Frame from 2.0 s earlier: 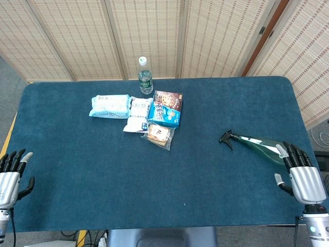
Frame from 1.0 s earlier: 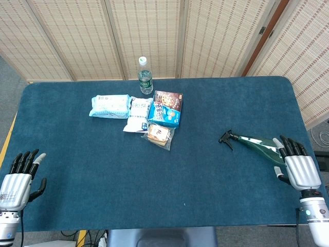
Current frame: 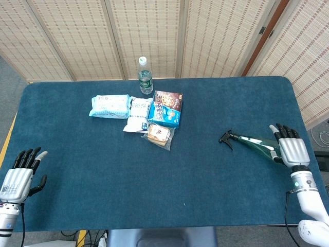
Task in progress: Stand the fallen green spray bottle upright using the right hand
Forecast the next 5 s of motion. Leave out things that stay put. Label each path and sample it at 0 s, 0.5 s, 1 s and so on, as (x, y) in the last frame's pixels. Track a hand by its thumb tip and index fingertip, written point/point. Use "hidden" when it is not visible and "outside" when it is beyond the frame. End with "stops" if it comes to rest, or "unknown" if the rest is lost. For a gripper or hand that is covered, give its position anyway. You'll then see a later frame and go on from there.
green spray bottle: (266, 148) (266, 148) (266, 148) (266, 148) (266, 148) (266, 148) (266, 148) (266, 151) (266, 153) (266, 155) (267, 158)
left robot hand: (45, 175)/(46, 152) (45, 174)/(47, 152) (42, 177)/(44, 154) (40, 177)/(42, 154) (38, 180)/(39, 156) (35, 181)/(36, 158) (35, 181)/(36, 158) stops
right robot hand: (272, 151)/(270, 126) (266, 148)/(263, 122) (257, 148)/(254, 123) (253, 150)/(250, 126) (248, 152)/(245, 128) (243, 152)/(240, 129) (241, 153)/(237, 130) (240, 153)/(237, 131) (239, 154)/(236, 132) (239, 153)/(236, 136) (239, 153)/(239, 139)

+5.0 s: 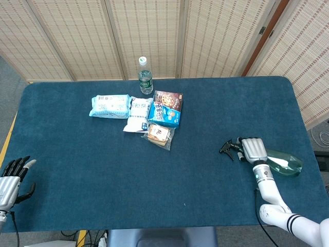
green spray bottle: (267, 158) (268, 156) (269, 153) (264, 145) (258, 142) (257, 140) (257, 137) (253, 139) (249, 142) (255, 149) (259, 152)
left robot hand: (34, 184)/(35, 161) (34, 183)/(35, 161) (34, 183)/(35, 160) (37, 183)/(39, 160) (38, 184)/(40, 160) (38, 184)/(40, 161) (39, 184)/(41, 161) (40, 184)/(42, 161) (40, 185)/(43, 162) (41, 187)/(43, 164) (42, 188)/(45, 164)
right robot hand: (239, 153)/(239, 139) (239, 151)/(238, 138) (241, 148)/(240, 134) (245, 140)/(247, 126) (246, 138)/(250, 123) (248, 137)/(251, 121) (251, 138)/(250, 120) (250, 135)/(250, 122) (251, 137)/(252, 126) (256, 140)/(257, 129) (261, 142)/(262, 132)

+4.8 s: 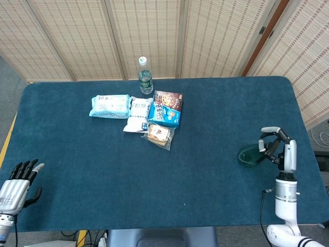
left robot hand: (41, 187)/(44, 164) (44, 188)/(47, 165) (44, 188)/(48, 165) (45, 188)/(48, 165) (45, 188)/(48, 165) (44, 188)/(48, 164) (44, 187)/(47, 163) (45, 183)/(47, 159) (45, 178)/(48, 154) stops
right robot hand: (261, 140)/(262, 130) (263, 144)/(264, 134) (267, 145)/(269, 134) (270, 147)/(275, 133) (273, 149)/(281, 132) (276, 151)/(287, 133) (281, 155)/(291, 135) (285, 164)/(294, 143) (285, 173)/(291, 151) (286, 182)/(289, 161) (290, 184)/(294, 163)

